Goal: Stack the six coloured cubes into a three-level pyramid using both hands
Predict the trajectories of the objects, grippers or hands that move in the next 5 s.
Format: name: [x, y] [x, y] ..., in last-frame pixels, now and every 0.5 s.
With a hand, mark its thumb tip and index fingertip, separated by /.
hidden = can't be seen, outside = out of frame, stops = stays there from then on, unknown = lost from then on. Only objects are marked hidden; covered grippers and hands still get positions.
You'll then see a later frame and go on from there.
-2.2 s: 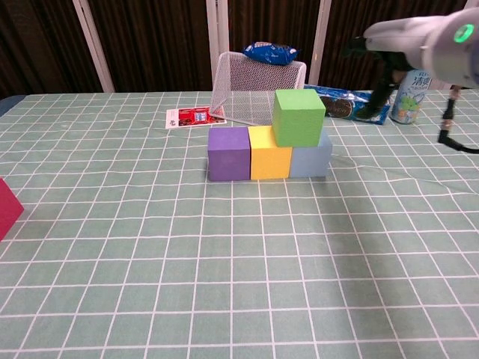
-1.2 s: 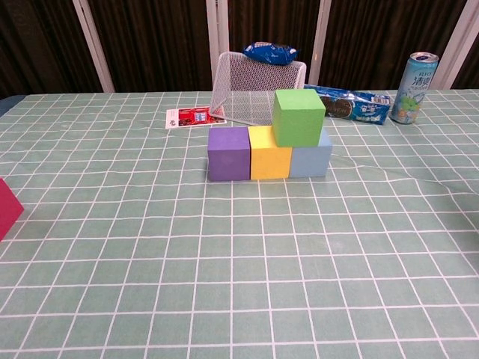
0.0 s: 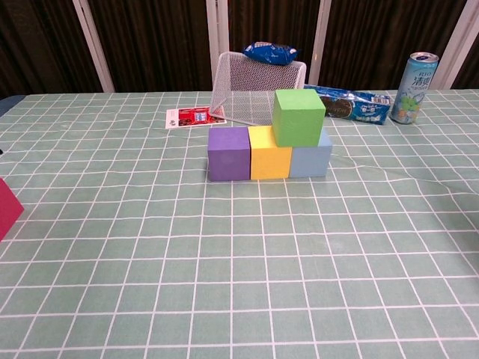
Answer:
red cube: [3, 209] [2, 210] [10, 185] [63, 124] [166, 101] [212, 94] [225, 99] [233, 103] [245, 111] [247, 113] [249, 117]
left robot hand: [1, 152]/[0, 112] [12, 151]/[0, 117] [16, 138]/[8, 104] [51, 131]/[61, 81] [166, 103]/[169, 68] [218, 96]/[216, 65] [232, 101]/[229, 70] [240, 105]/[236, 75] [252, 113]/[247, 82] [254, 114]/[249, 85] [257, 117]/[251, 88]

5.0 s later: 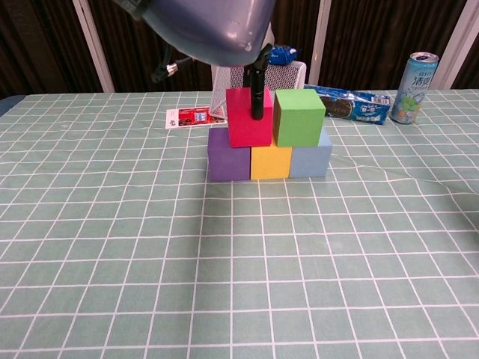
left robot hand: [257, 117]/[251, 88] [261, 119]/[254, 90] [263, 119]/[256, 91] [265, 120]/[257, 90] [259, 122]/[251, 90] [241, 124]/[237, 93] [239, 126]/[234, 94] stops

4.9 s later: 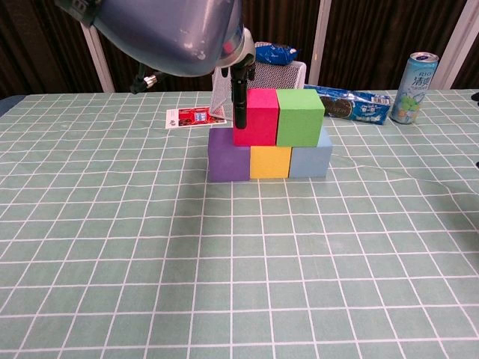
left robot hand: [240, 127]/[236, 95] [244, 129]/[240, 96] [245, 130]/[241, 96] [244, 130]/[240, 96] [244, 129]/[241, 92] [232, 122]/[235, 75] [184, 121]/[193, 62] [138, 145]/[150, 87] [141, 173]/[159, 116] [134, 164]/[152, 91] [55, 140]/[65, 36]
right robot hand: [477, 165]/[472, 97] [476, 165]/[471, 98] [476, 166]/[471, 98] [476, 167]/[470, 99] [475, 166]/[470, 98] [475, 167]/[469, 99] [472, 169]/[465, 99] [470, 175]/[460, 105] [471, 177]/[461, 107] [477, 182]/[469, 108] outside

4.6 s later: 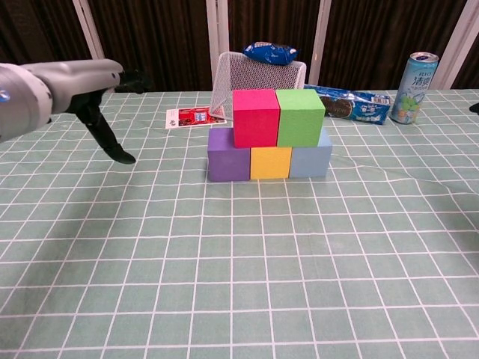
pink cube: hidden hidden hidden hidden hidden hidden hidden [445, 50] [336, 34] [288, 41] [290, 50]
left robot hand: [132, 161]/[150, 84] [36, 135]/[44, 24] outside outside outside outside outside outside outside outside outside
right robot hand: [478, 183]/[471, 108] outside outside outside outside outside outside outside [344, 39]/[333, 8] [287, 47]/[290, 13] [289, 57]/[295, 22]

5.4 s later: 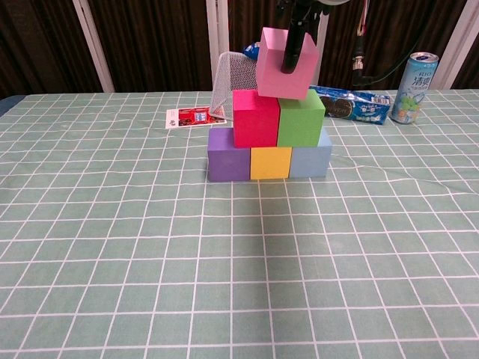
pink cube: [287, 64] [283, 78] [283, 72] [284, 72] [286, 75] [286, 75] [284, 76] stops
right robot hand: [287, 71]/[290, 37] [281, 84]/[284, 51] [281, 78]/[284, 46] [282, 79]/[285, 46] [284, 82]/[287, 49] [284, 82]/[286, 49] stops

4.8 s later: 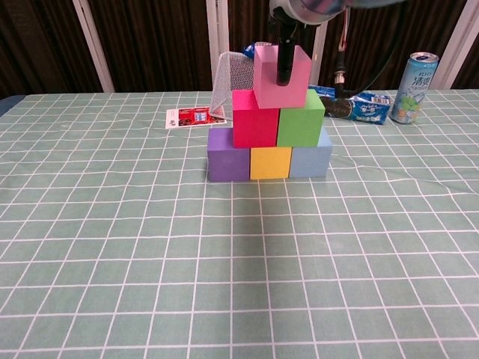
right robot hand: [282, 84]/[283, 50] [283, 85]/[283, 50] [296, 79]/[294, 45] [300, 87]/[296, 51] [301, 86]/[296, 50] [301, 86]/[296, 50] [300, 87]/[296, 51] [298, 86]/[294, 51] [298, 85]/[294, 50] [300, 83]/[296, 46] [328, 63]/[322, 23]

